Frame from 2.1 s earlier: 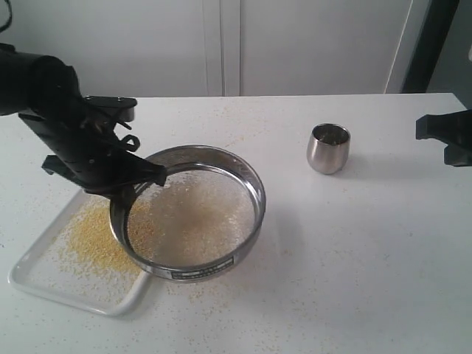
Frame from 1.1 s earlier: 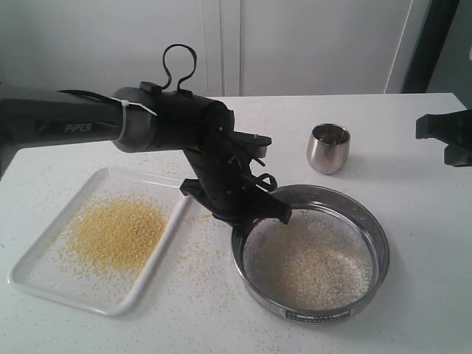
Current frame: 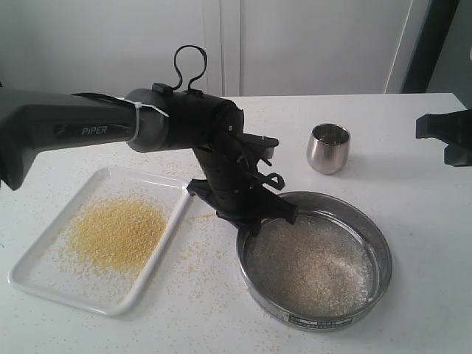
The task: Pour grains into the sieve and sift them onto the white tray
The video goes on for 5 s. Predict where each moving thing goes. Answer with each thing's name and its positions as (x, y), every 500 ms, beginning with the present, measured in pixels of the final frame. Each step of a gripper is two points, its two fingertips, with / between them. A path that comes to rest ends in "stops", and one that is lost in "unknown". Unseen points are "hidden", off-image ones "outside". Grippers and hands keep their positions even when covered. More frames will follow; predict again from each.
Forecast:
robot's left gripper: (251, 225)/(266, 227) (244, 219)/(276, 224) (247, 183)/(263, 185) (205, 164)/(208, 165) (125, 164)/(127, 164) (54, 173)/(57, 173) outside outside outside outside outside

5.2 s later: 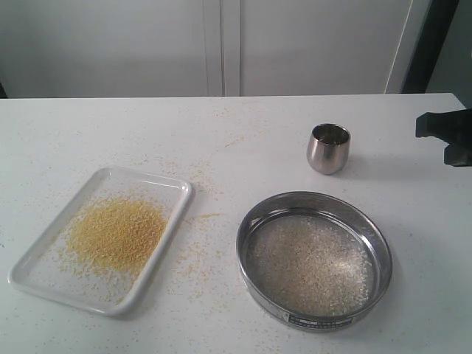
robot's right gripper: (450, 156)/(450, 156) (450, 156)/(450, 156) (450, 156)/(450, 156) (450, 156)/(450, 156) (450, 156)/(450, 156) (450, 156)/(450, 156) (450, 156)/(450, 156) (450, 156)/(450, 156) (450, 156)/(450, 156) (450, 156)/(450, 156) outside

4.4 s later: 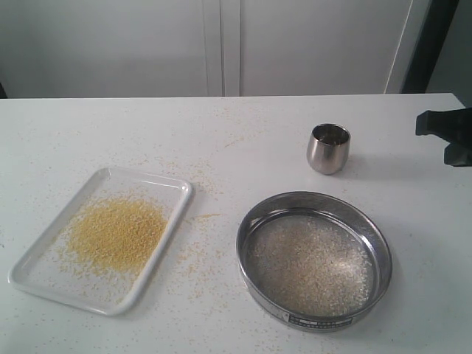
robot's right gripper: (450, 156)/(450, 156) outside outside outside outside outside outside outside outside outside outside

